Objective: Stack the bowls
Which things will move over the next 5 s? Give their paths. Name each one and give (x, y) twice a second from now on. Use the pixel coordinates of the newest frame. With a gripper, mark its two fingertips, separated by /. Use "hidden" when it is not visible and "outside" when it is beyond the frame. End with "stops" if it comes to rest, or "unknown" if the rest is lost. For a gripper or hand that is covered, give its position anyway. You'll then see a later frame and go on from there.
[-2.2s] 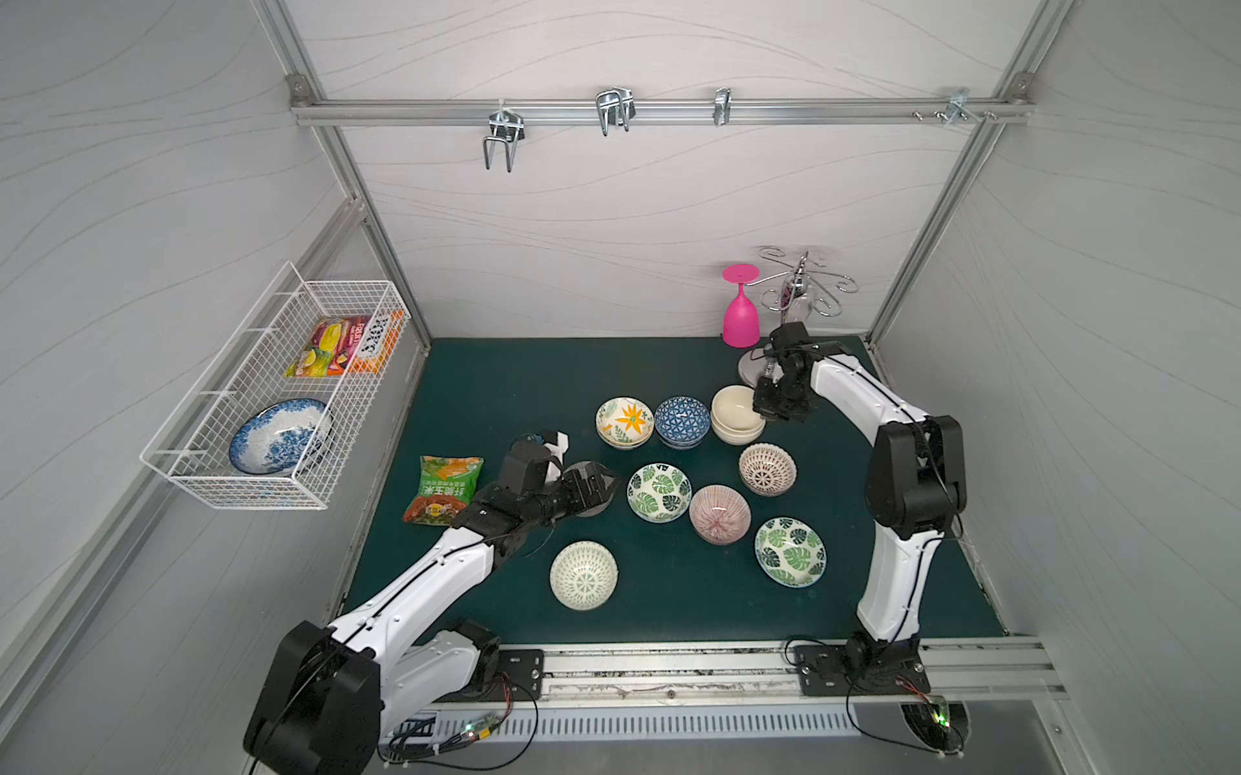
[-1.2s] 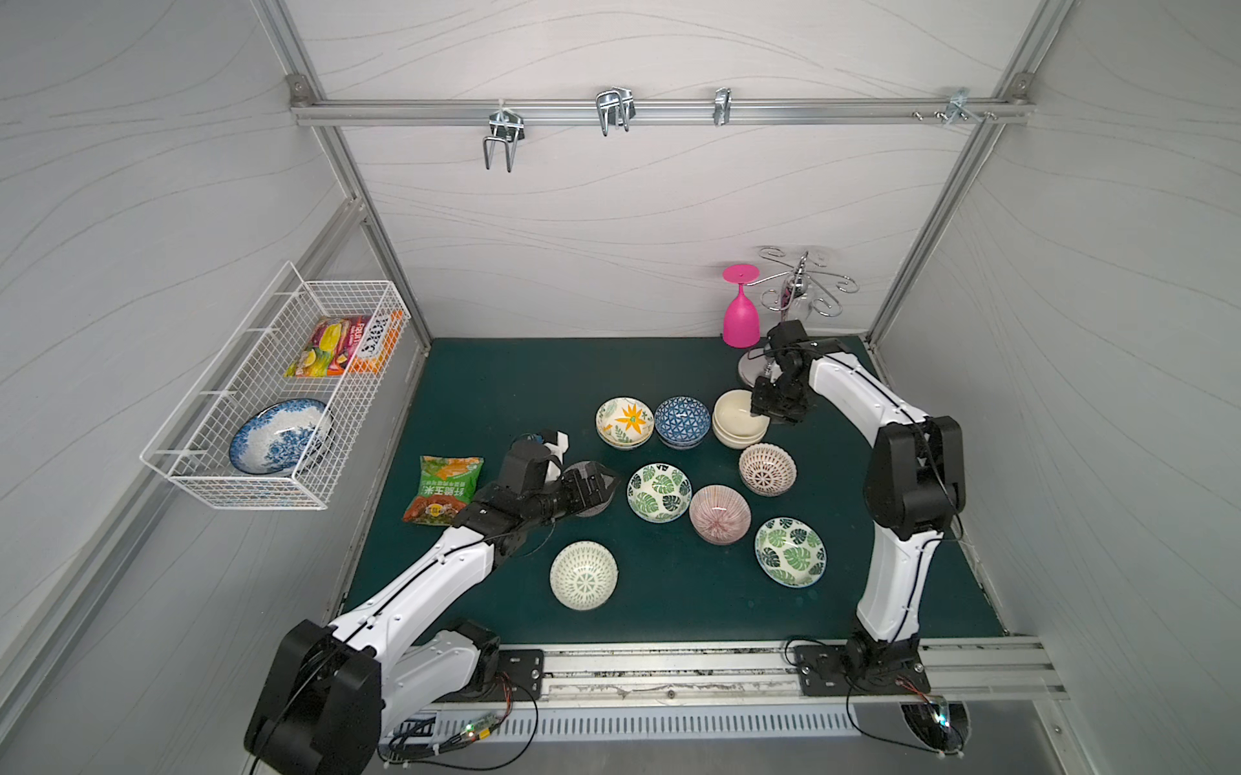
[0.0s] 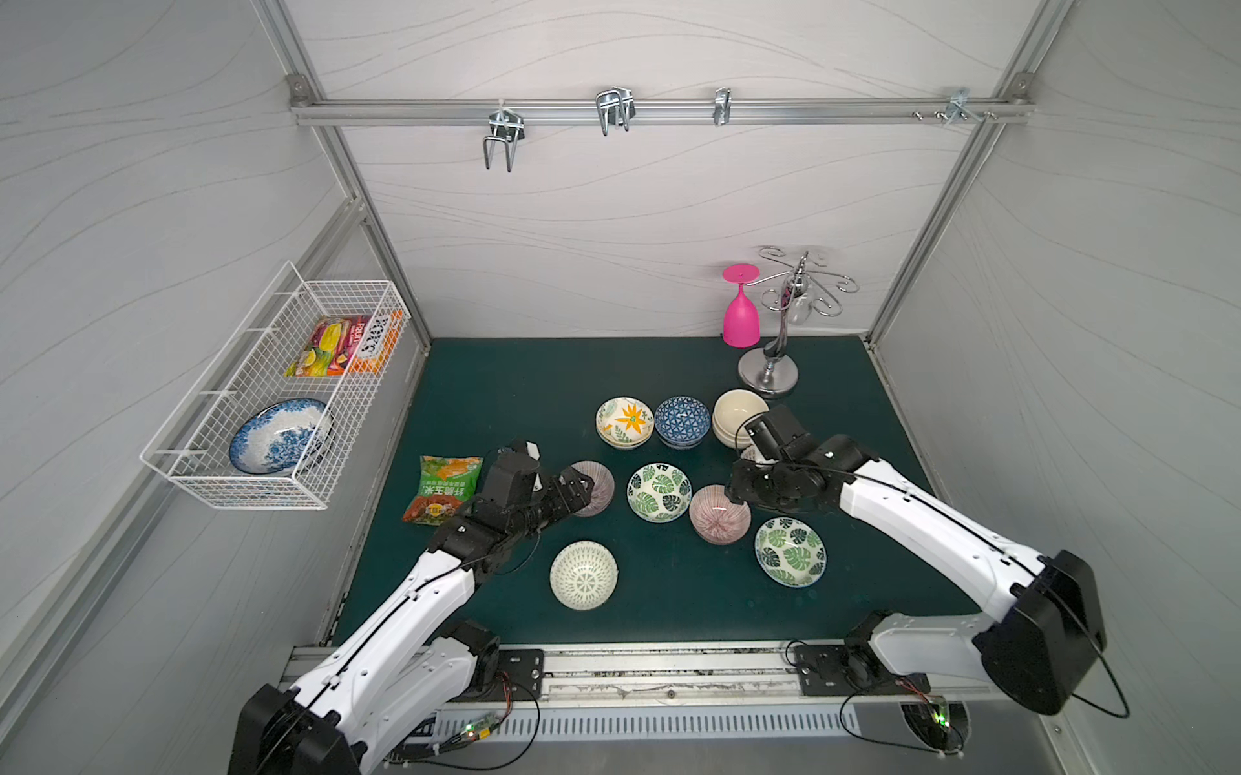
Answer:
robot's right gripper: (727, 491)/(752, 497) (684, 507)/(711, 512) (653, 518)/(678, 525) (658, 518)/(680, 530) (660, 515)/(673, 522) (663, 504)/(672, 509) (656, 489)/(672, 497) (685, 477)/(708, 489) (811, 527)/(834, 550) (808, 563)/(825, 579) (816, 572)/(818, 574)

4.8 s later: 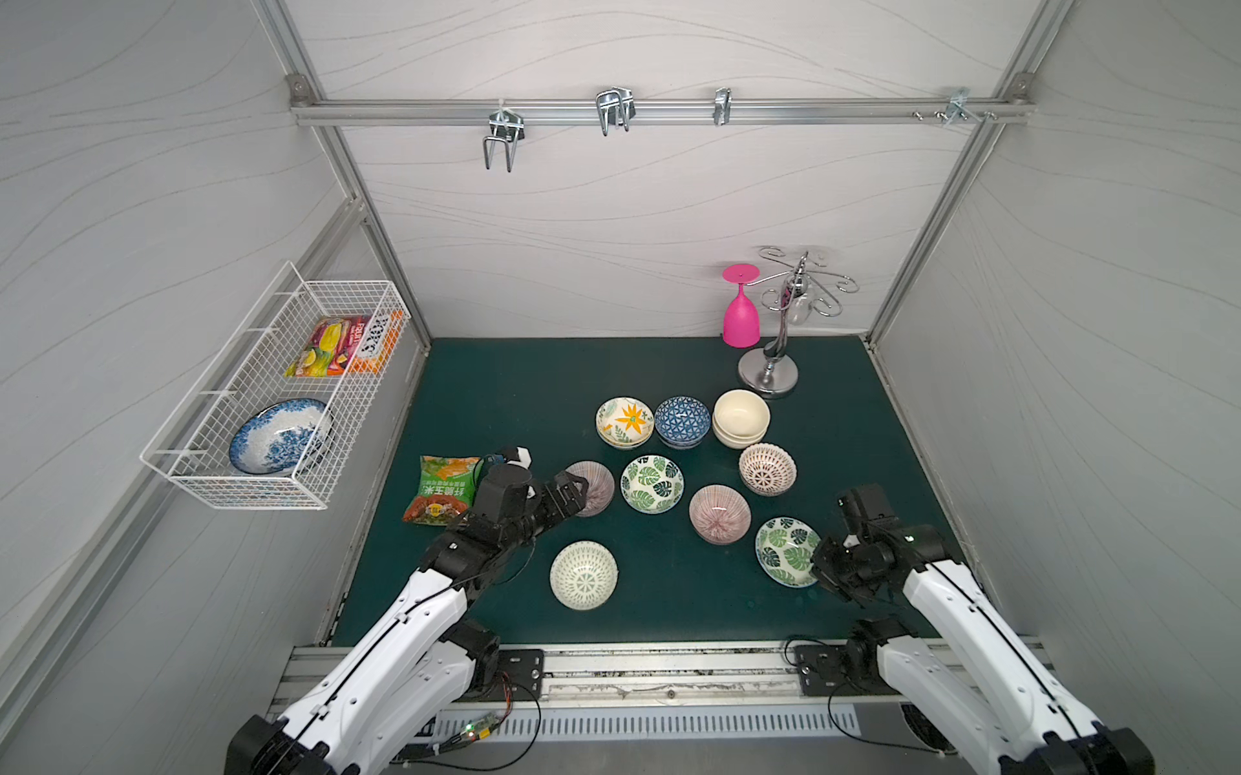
green leaf-patterned bowl: (789, 552) (795, 554) (779, 518) (674, 461) (656, 464) (652, 472) stops
robot's right gripper: (812, 574)/(821, 582) (822, 574)/(824, 576) (811, 539)/(813, 541) (700, 462)/(702, 462) (676, 465)/(677, 466) (678, 479)/(680, 479) (676, 480)/(678, 481) (675, 484)/(677, 484) (668, 477)/(683, 483) (705, 469)/(725, 477) (748, 516)/(767, 529)

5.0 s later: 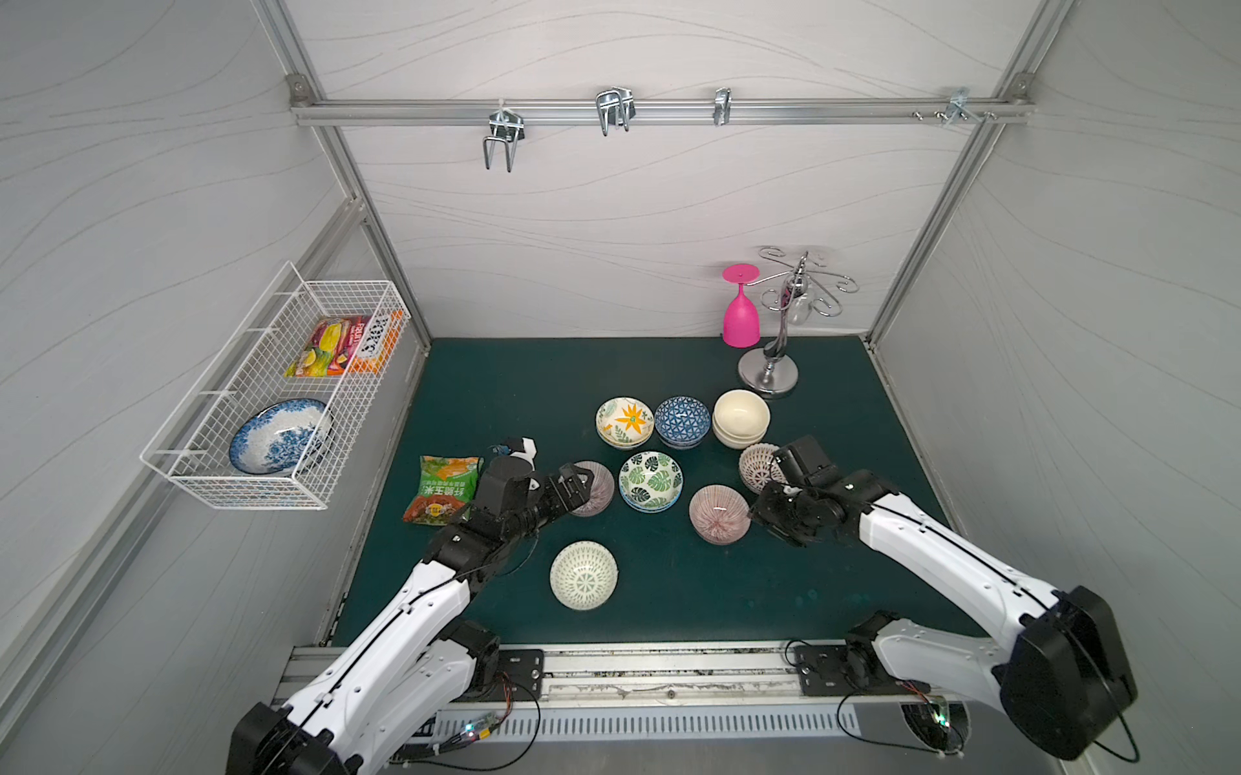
pink bowl: (719, 513) (719, 513) (723, 503) (714, 482) stops
robot's left gripper: (555, 495)/(592, 474) (553, 495)/(590, 473) (554, 495)/(590, 474) (554, 496)/(590, 474) (554, 496)/(590, 474) (554, 498)/(591, 476) (551, 508)/(586, 485) (552, 505)/(574, 489) (558, 506)/(569, 498) (563, 503)/(567, 500) (540, 497)/(543, 494)
robot's right gripper: (748, 516)/(767, 529) (743, 523)/(756, 532) (743, 517)/(746, 519) (735, 495)/(738, 497) (735, 489)/(738, 491) (717, 468)/(741, 482) (732, 449)/(776, 472) stops

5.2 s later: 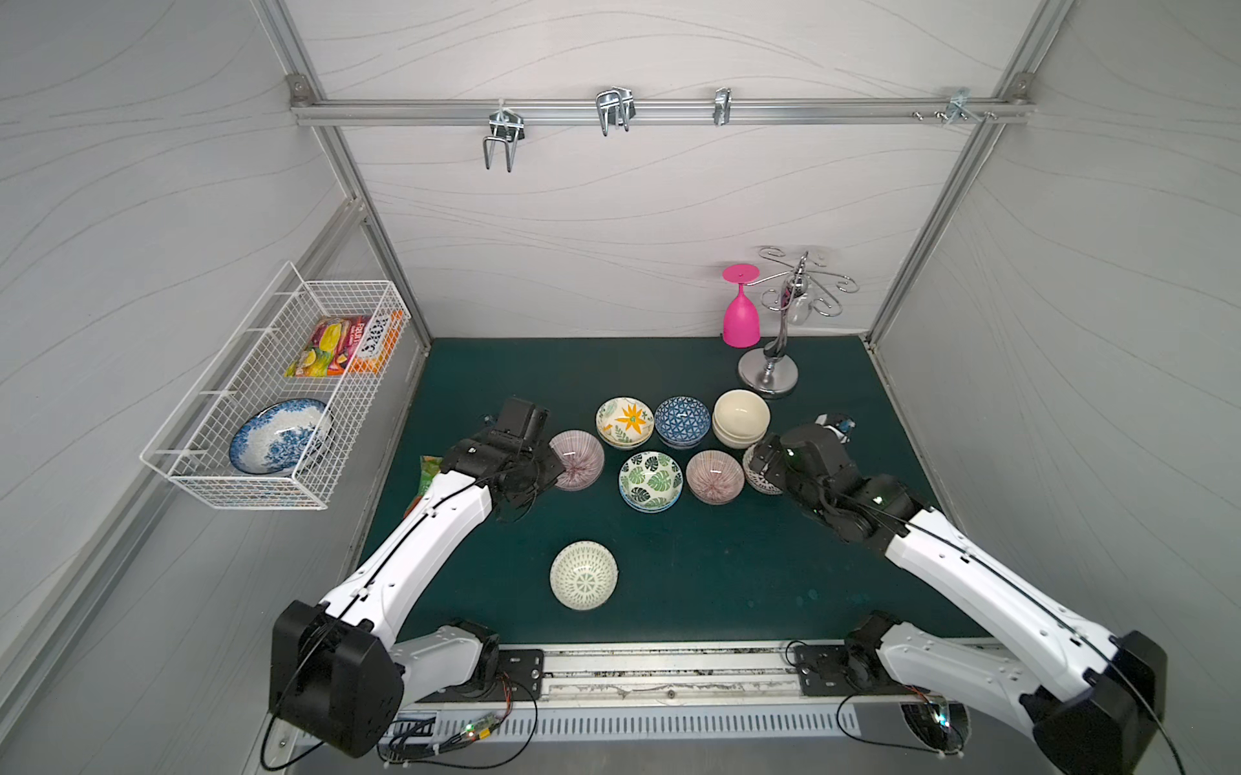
pink bowl: (574, 459) (688, 438) (717, 465) stops
robot's left gripper: (549, 477)/(552, 475) (658, 446)/(662, 445) (691, 470)/(695, 469) (692, 476)/(696, 475) (695, 476)/(699, 475) (691, 475)/(697, 474) (684, 470)/(707, 466) (652, 462)/(677, 458) (543, 501)/(595, 488) (531, 510)/(579, 492) (532, 511)/(579, 491)
robot's right gripper: (758, 448)/(800, 477) (791, 452)/(831, 486) (791, 453)/(830, 487) (787, 453)/(825, 487) (785, 454)/(824, 488) (785, 454)/(824, 488) (778, 456)/(818, 489) (807, 463)/(836, 497) (792, 471)/(810, 488) (789, 479)/(799, 487) (795, 483)/(796, 485)

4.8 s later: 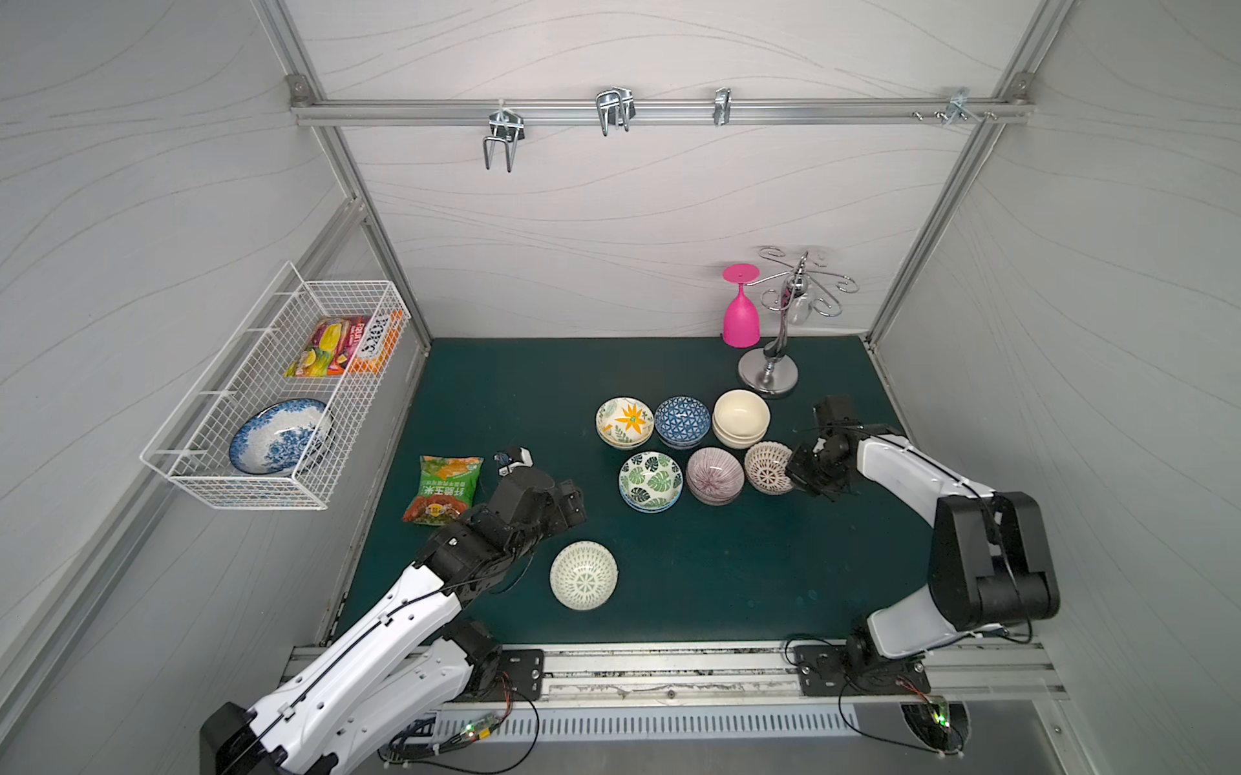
white bowl with brown lattice pattern: (772, 467) (777, 489) (749, 533) (707, 547) (688, 537) stops
white bowl with pale green pattern: (584, 575) (584, 575) (584, 575) (584, 575) (584, 575) (584, 575) (584, 575) (584, 577) (586, 564) (655, 517) (685, 521)
robot's left gripper: (532, 510)/(580, 491) (532, 512)/(579, 492) (527, 519)/(572, 497) (517, 533)/(562, 508) (516, 545)/(562, 520) (527, 579)/(559, 560) (539, 596)/(559, 585) (554, 591)/(557, 590) (557, 576)/(560, 575) (625, 525)/(628, 524) (656, 527)/(659, 526)
robot's right gripper: (793, 483)/(796, 485) (805, 499)/(807, 500) (776, 547)/(778, 548) (727, 552)/(730, 553) (704, 541)/(725, 546) (718, 520)/(751, 528) (724, 520)/(757, 530) (735, 513)/(782, 532) (760, 512)/(803, 536) stops

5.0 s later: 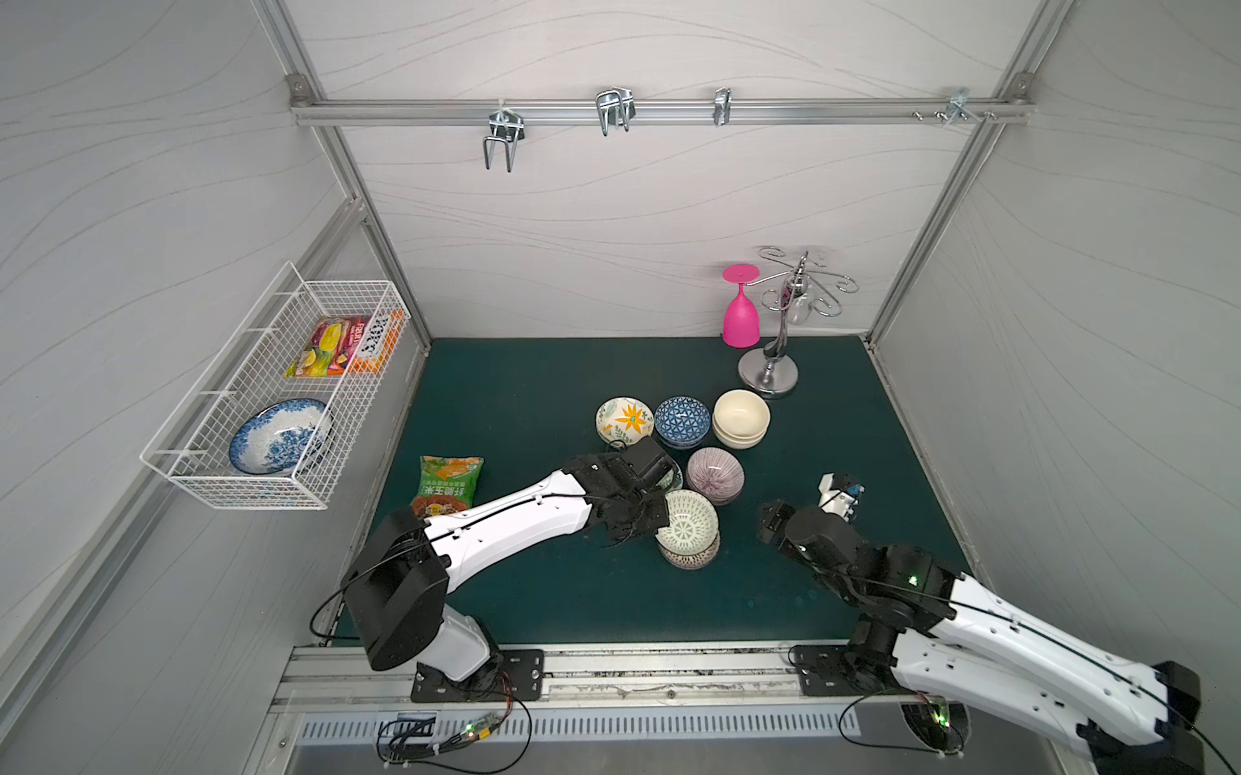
robot's left gripper: (655, 527)/(659, 526) (664, 529)/(668, 528) (662, 534)/(665, 534) (636, 535)/(684, 531) (579, 480)/(635, 480) (507, 442)/(560, 440) (487, 451)/(537, 450) stops
robot's right gripper: (761, 510)/(805, 534) (761, 508)/(804, 533) (760, 508)/(802, 534) (758, 509)/(802, 534) (796, 460)/(844, 486) (818, 453)/(871, 469) (824, 469)/(875, 483) (812, 445)/(860, 454) (802, 432)/(848, 439) stops

